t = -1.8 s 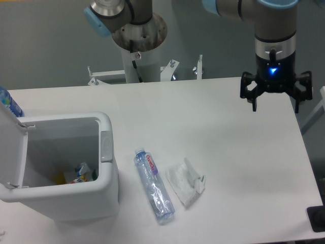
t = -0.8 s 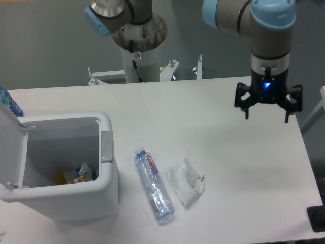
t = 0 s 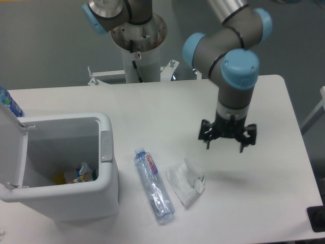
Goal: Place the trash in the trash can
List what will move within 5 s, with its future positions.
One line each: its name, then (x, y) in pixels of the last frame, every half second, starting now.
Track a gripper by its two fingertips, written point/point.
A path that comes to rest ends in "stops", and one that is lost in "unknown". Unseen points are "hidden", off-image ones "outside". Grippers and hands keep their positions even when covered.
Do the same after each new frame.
crumpled white plastic wrapper: (186, 182) (186, 182) (186, 182) (187, 180) (193, 178) (216, 184) (230, 190) (185, 180) (95, 162) (34, 152) (49, 160)
gripper: (238, 151)/(207, 147) (221, 161)/(192, 159) (208, 167)/(180, 166) (197, 169)/(191, 168) (202, 166)/(202, 166) (228, 171)/(228, 171) (247, 176)/(247, 176) (210, 161)/(210, 161) (97, 141)/(97, 141) (44, 137)/(44, 137) (56, 141)/(34, 136)

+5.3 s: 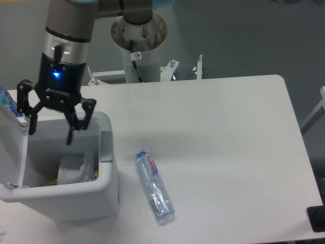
clear plastic water bottle: (154, 186) (154, 186) (154, 186) (154, 186) (154, 186) (154, 186) (154, 186) (154, 185) (157, 183) (161, 182) (177, 180)
gripper: (70, 141)/(30, 130) (150, 141)/(108, 138) (204, 154)/(169, 159) (214, 184)/(184, 192) (195, 196)/(167, 204) (179, 202)/(151, 208) (180, 205)/(152, 212) (181, 203)/(155, 211) (176, 205)/(159, 210) (175, 204)/(160, 208) (200, 202)/(183, 207)

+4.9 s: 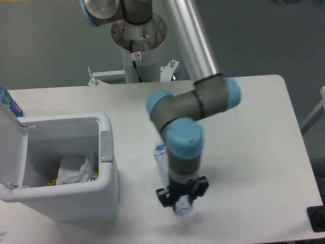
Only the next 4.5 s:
crumpled white plastic wrapper: (75, 171) (75, 171) (75, 171) (75, 171) (75, 171) (75, 171) (75, 171) (80, 171) stops
clear plastic water bottle: (173, 179) (192, 182) (194, 182) (171, 175) (102, 159) (81, 160) (66, 163) (54, 169) (55, 177) (55, 177)
gripper: (192, 202)/(175, 207) (218, 206)/(199, 209) (223, 205)/(201, 207) (191, 195)/(162, 192) (117, 175)/(83, 168) (52, 187)/(22, 177) (48, 187)/(20, 177) (84, 184)/(37, 169) (205, 171)/(157, 169) (262, 155)/(217, 159)

